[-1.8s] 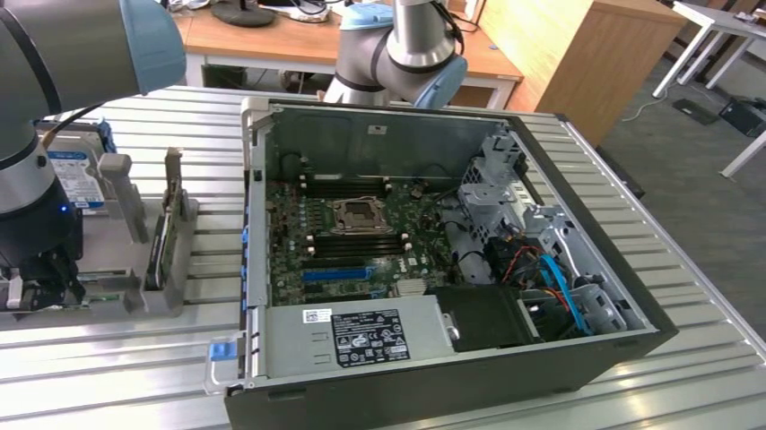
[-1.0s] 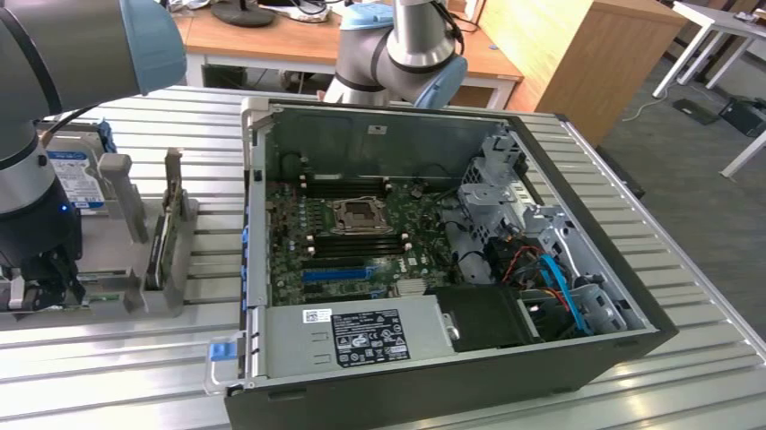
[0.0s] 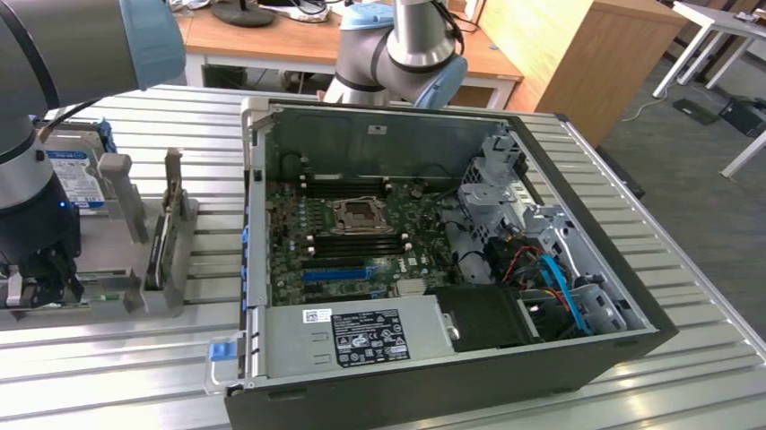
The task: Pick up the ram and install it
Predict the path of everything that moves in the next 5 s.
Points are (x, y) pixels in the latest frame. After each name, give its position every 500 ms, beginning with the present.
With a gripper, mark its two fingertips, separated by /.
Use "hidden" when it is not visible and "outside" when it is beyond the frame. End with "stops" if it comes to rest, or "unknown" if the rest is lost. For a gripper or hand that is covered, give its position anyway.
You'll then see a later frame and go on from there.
green RAM stick: (60, 301) (56, 299) (52, 296) (48, 291) (43, 285) (39, 279) (35, 272) (30, 265) (26, 257) (22, 250) (17, 244)
black robot gripper: (71, 302)/(72, 299) (68, 298)/(69, 294) (65, 293)/(66, 290) (61, 288)/(62, 285) (57, 283)/(58, 279) (52, 276)/(53, 273) (48, 269)/(49, 266) (43, 262)/(45, 259) (39, 255)/(40, 251) (34, 248)/(35, 244) (29, 241)/(30, 238)

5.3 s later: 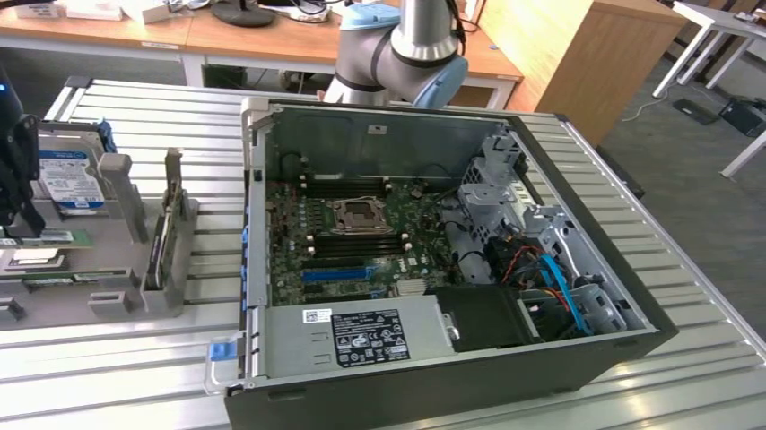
green RAM stick: (14, 240) (10, 234) (6, 228) (4, 221) (2, 214) (1, 207) (0, 199) (0, 190) (0, 179) (0, 174) (0, 172)
black robot gripper: (26, 238)/(27, 234) (22, 232)/(24, 228) (18, 226)/(19, 222) (14, 218)/(15, 215) (9, 211)/(11, 207) (5, 204)/(7, 200) (2, 196)/(2, 193) (0, 190)/(0, 186) outside outside outside

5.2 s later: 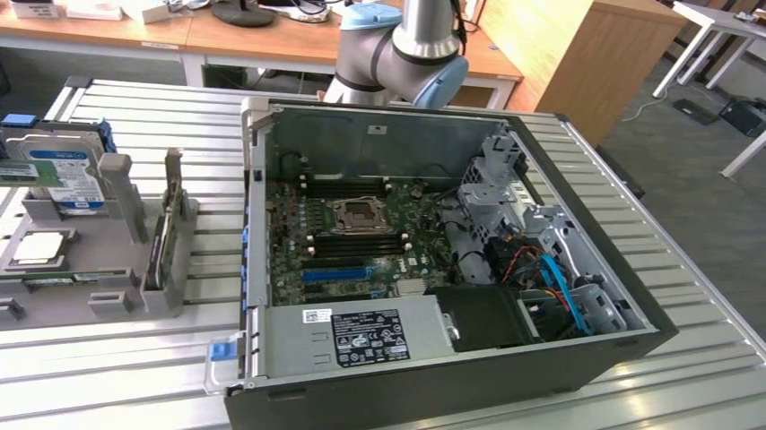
green RAM stick: (0, 172) (5, 172) (11, 172) (16, 172) (24, 172) (44, 173) (63, 173) (85, 173) (106, 173) (127, 173) (147, 174)
black robot gripper: outside outside outside outside (48, 170)/(51, 165) (69, 170)/(72, 165) (90, 171)/(93, 166) (112, 171)/(115, 166) (133, 171)/(135, 166) (155, 172)/(156, 167) (175, 172)/(176, 167)

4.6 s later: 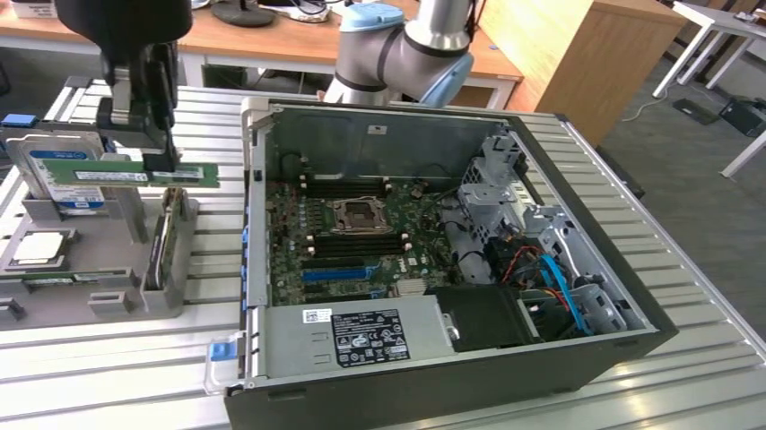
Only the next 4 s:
green RAM stick: (132, 173) (151, 174) (170, 174) (191, 174) (221, 175) (250, 175) (274, 176) (290, 176) (305, 176)
black robot gripper: (159, 172)/(160, 167) (178, 172)/(180, 167) (198, 172)/(199, 167) (219, 172)/(220, 167) (248, 173)/(249, 168) (277, 173)/(277, 168) (301, 173)/(301, 168) (316, 173)/(316, 168) (331, 174)/(331, 169)

